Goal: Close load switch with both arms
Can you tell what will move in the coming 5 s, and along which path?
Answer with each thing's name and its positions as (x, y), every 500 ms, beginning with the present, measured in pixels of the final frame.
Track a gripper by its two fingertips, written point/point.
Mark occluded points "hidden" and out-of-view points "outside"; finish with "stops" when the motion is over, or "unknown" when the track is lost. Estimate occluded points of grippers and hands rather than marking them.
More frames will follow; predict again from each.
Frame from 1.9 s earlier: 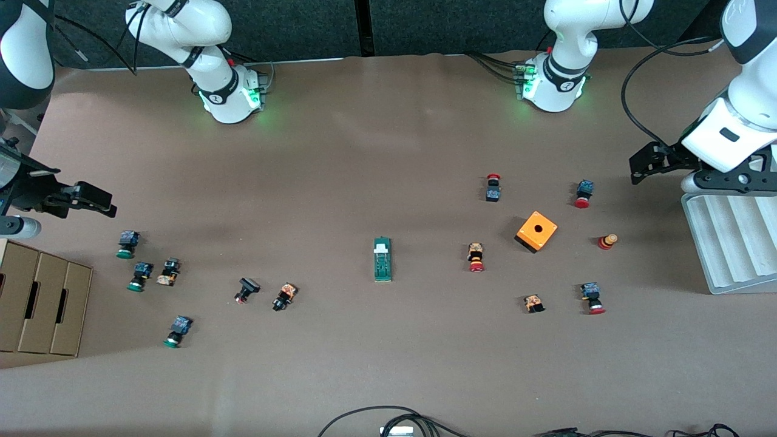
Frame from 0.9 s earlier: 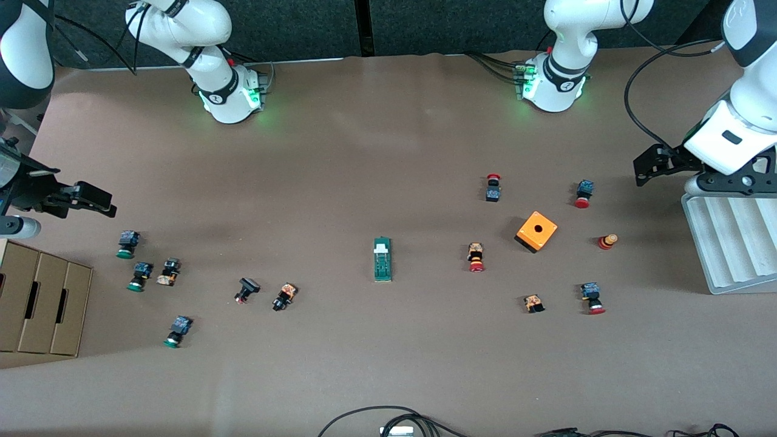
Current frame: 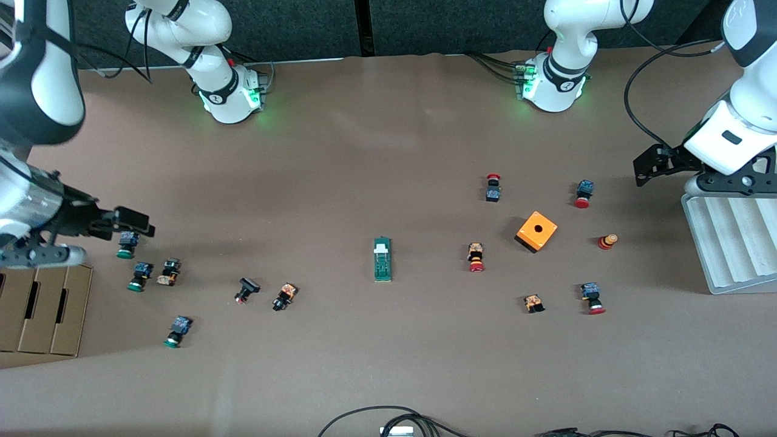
robot's left gripper: (640, 182)/(692, 183) (630, 183)/(680, 182) (552, 176)/(599, 170) (482, 179)/(525, 167) (427, 194)/(466, 180) (394, 203)/(429, 188) (373, 213)/(408, 205) (369, 228)/(402, 223) (369, 236)/(400, 233) (366, 241)/(397, 239) (369, 248)/(398, 247)
robot's right gripper: (113, 236)/(152, 233) (118, 245)/(157, 242) (119, 246)/(158, 243) (119, 246)/(159, 242) (119, 246)/(159, 243) (118, 246)/(158, 243) (119, 246)/(158, 243) (124, 248)/(163, 245) (175, 262)/(216, 252) (216, 277)/(255, 264) (242, 281)/(280, 263)

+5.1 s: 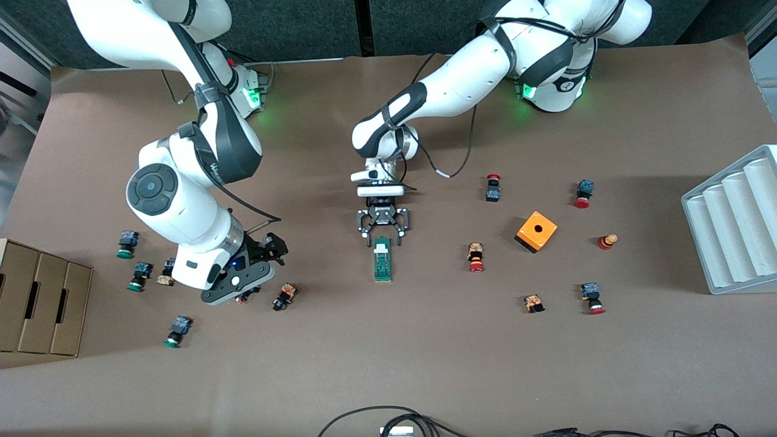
robot's right gripper: (243, 281)/(281, 263) (270, 274)/(306, 264) (276, 285)/(304, 257) (310, 289)/(327, 257) (330, 288)/(342, 256) (354, 280)/(363, 250) (364, 274)/(371, 244) (370, 268)/(377, 238) stops

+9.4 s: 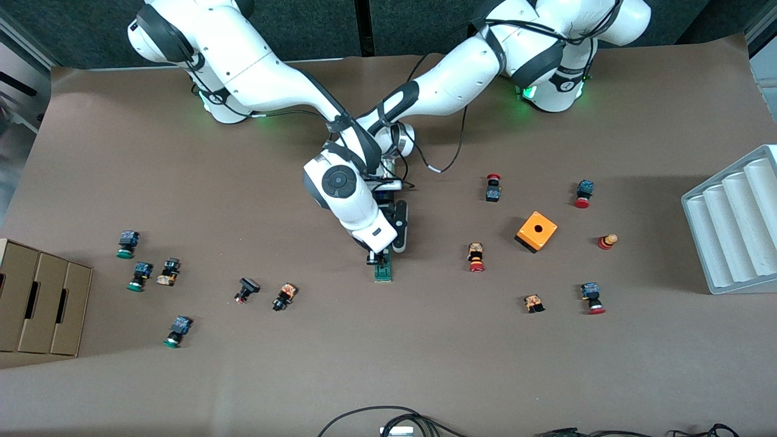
robot's right gripper: (383, 261)/(384, 245) (383, 261)/(384, 245) (377, 269)/(379, 253) (378, 269)/(380, 254) (380, 267)/(382, 254) (382, 268)/(384, 255) (382, 268)/(384, 255) (382, 267)/(384, 256) (383, 265)/(384, 257) (387, 272)/(388, 264) (387, 272)/(388, 264)

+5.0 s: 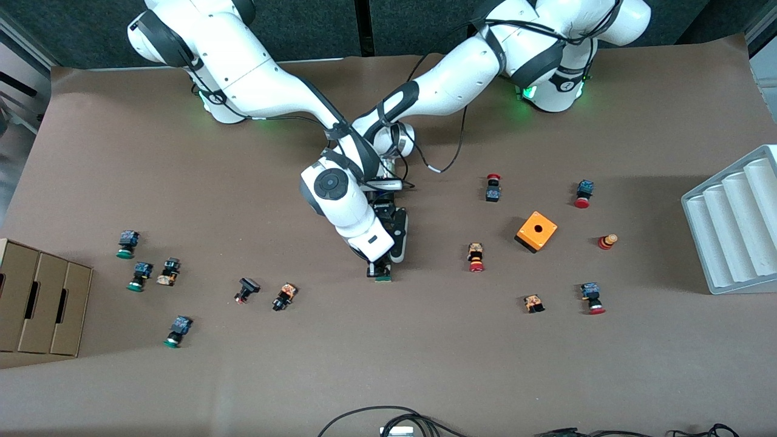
robot's right gripper: (387, 272)/(388, 264) (386, 274)/(387, 266) (383, 280)/(384, 272) (383, 280)/(384, 272) (383, 282)/(384, 274) (383, 283)/(384, 275) (383, 285)/(385, 277) (384, 286)/(385, 278) (384, 288)/(386, 279) (381, 296)/(386, 266) (370, 291)/(382, 257)

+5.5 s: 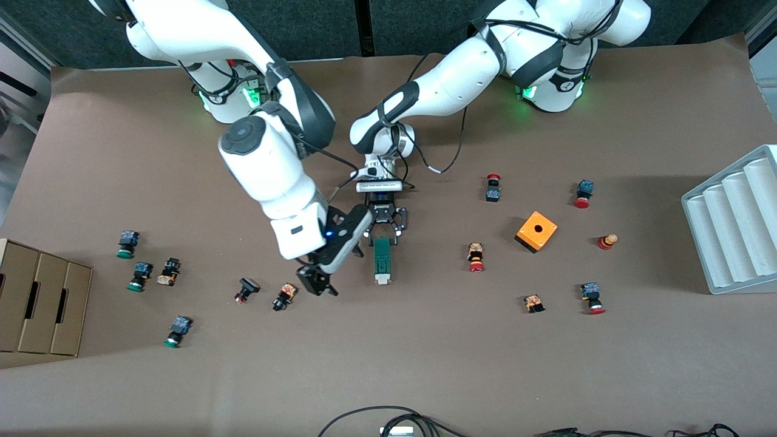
robot's left gripper: (371, 248)/(395, 247) (368, 248)/(398, 244) (365, 239)/(394, 232) (366, 228)/(394, 221) (370, 206)/(394, 206) (384, 195)/(406, 204) (430, 197)/(463, 215) (491, 216)/(537, 233) (582, 202)/(635, 217) (602, 202)/(655, 215) (643, 191)/(697, 199)
robot's right gripper: (334, 292)/(358, 257) (282, 281)/(316, 251) (249, 246)/(289, 224) (206, 238)/(247, 221) (138, 243)/(182, 234) (91, 244)/(136, 241) (65, 241)/(110, 240) stops

